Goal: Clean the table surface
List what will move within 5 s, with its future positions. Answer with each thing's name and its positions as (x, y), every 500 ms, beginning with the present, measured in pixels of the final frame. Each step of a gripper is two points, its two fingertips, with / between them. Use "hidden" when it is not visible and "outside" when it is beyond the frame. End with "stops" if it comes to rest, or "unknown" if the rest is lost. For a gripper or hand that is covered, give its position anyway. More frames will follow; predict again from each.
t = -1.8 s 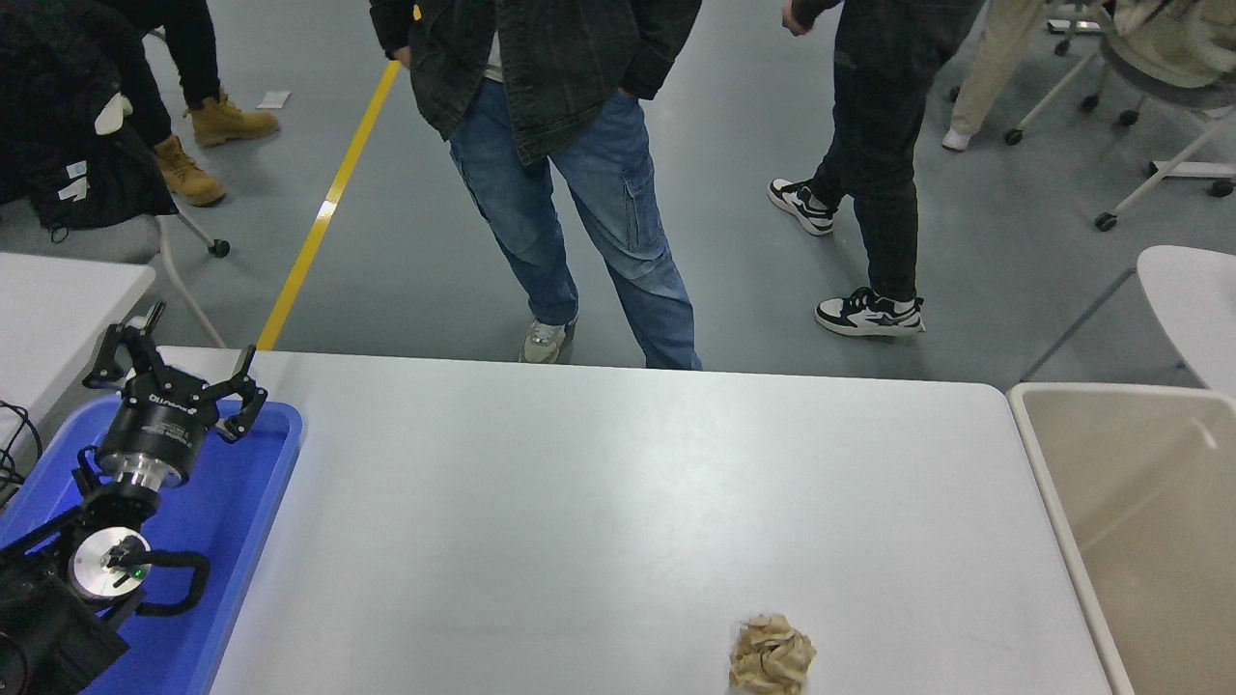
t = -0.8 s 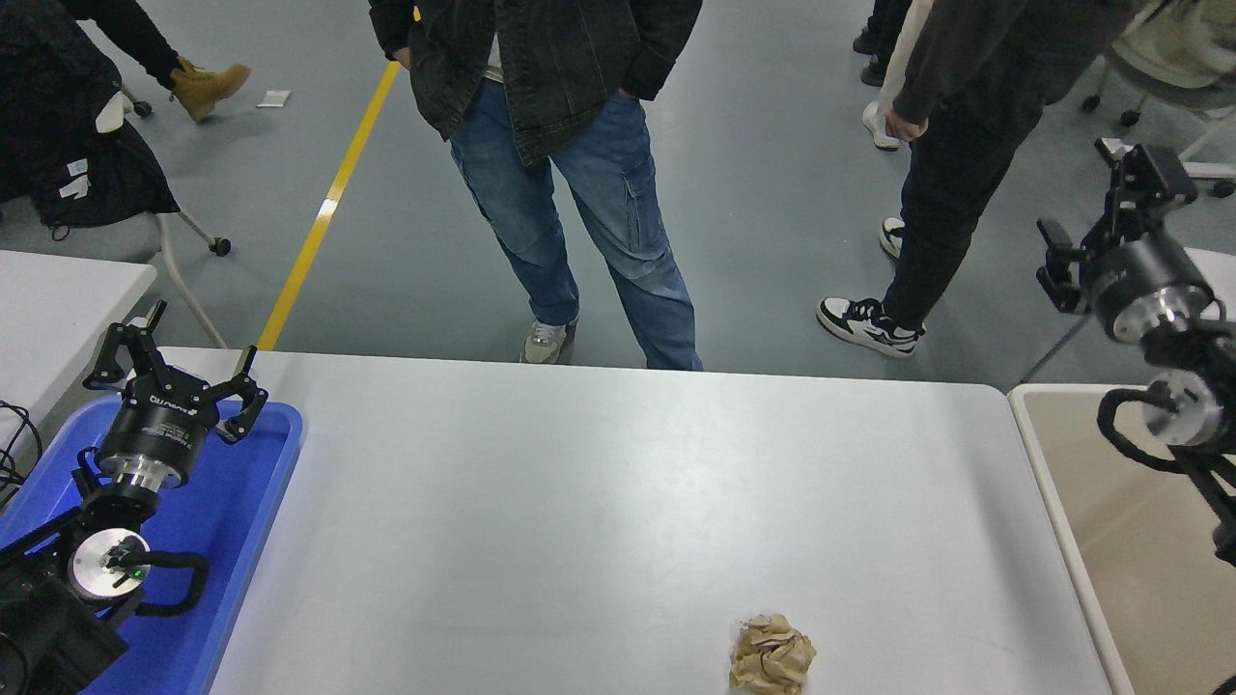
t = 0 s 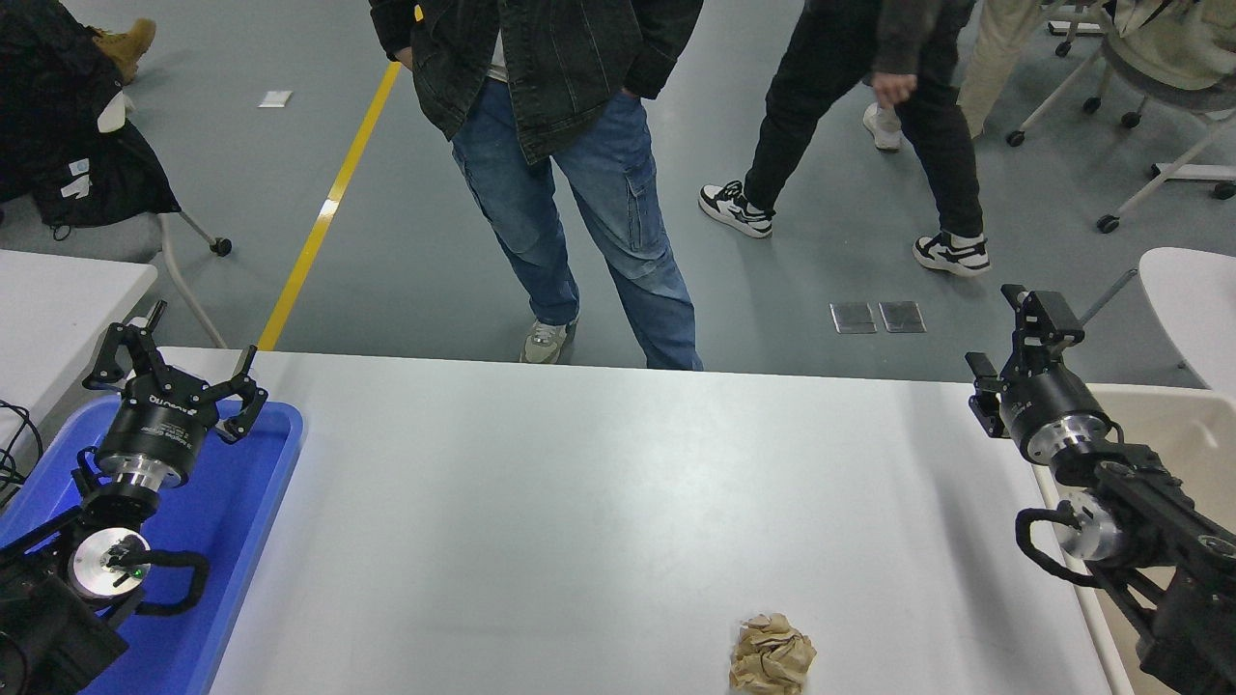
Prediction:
crumpled brown paper ball: (772, 656) (772, 656) (772, 656) (772, 656) (772, 656) (772, 656) (772, 656) (773, 656) (775, 653) (776, 654) (764, 599)
right gripper: (973, 357)/(1010, 290) (1017, 344)/(1048, 272) (1001, 338)/(975, 280) (877, 364)/(876, 355) (814, 471)/(805, 458) (797, 565)/(783, 549) (798, 650)/(784, 633) (778, 670)/(763, 651) (776, 673)/(764, 654) (785, 668)/(772, 651) (773, 612)/(760, 595)

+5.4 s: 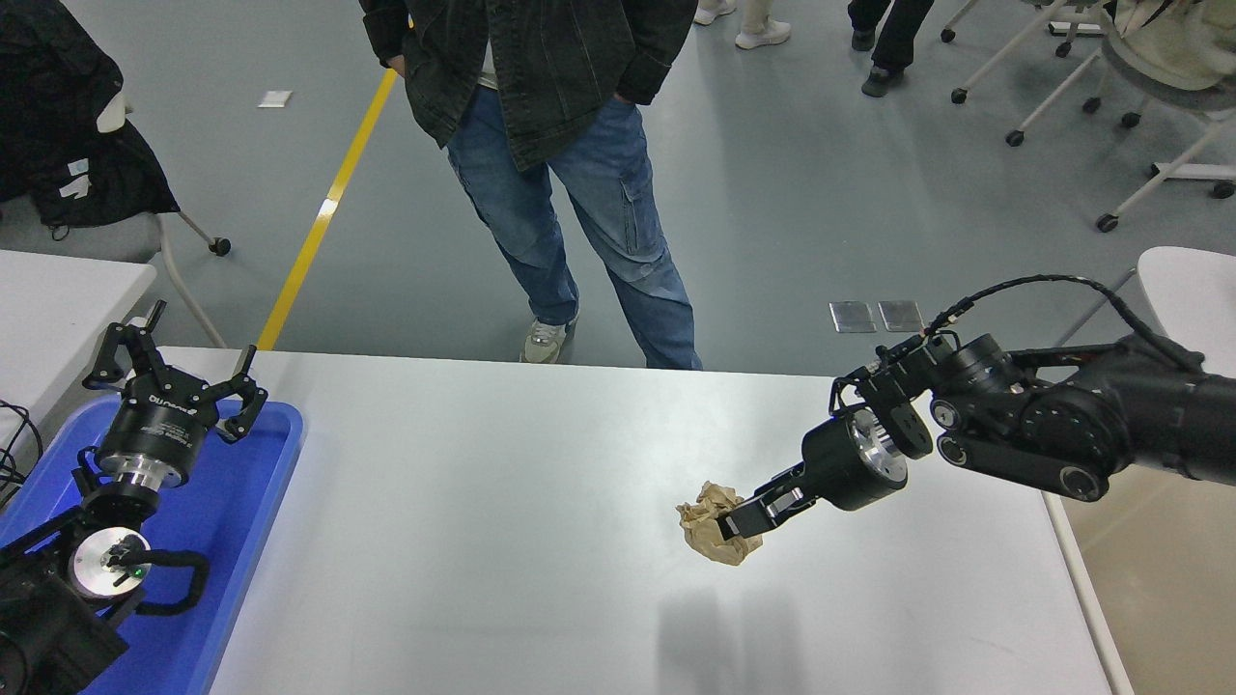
crumpled brown paper ball: (718, 525) (738, 475) (779, 375) (847, 278) (987, 225) (1188, 247) hidden hidden hidden (1230, 522) (1204, 551)
right gripper: (730, 535)/(720, 519) (749, 485)/(741, 470) (790, 384)/(785, 370) (856, 286)/(856, 275) (994, 235)/(993, 222) (1184, 261)/(1186, 247) outside outside outside outside (1199, 554)/(1224, 533)

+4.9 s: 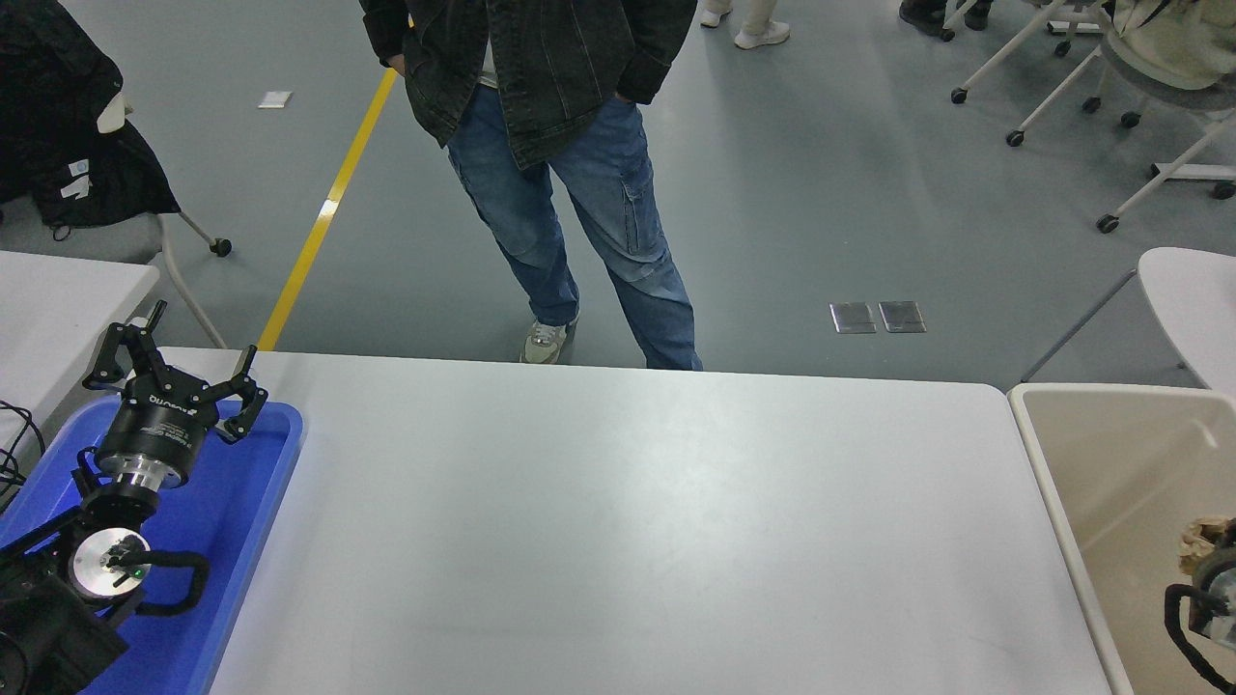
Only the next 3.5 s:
crumpled brown paper ball: (1211, 548) (1169, 564) (1145, 564) hidden hidden hidden hidden hidden
right gripper: (1207, 552)/(1228, 533) (1157, 562)/(1198, 535) (1157, 574)/(1192, 513) (1172, 535)/(1195, 469) outside outside (1153, 187)/(1170, 141) (1069, 249)/(1148, 180)

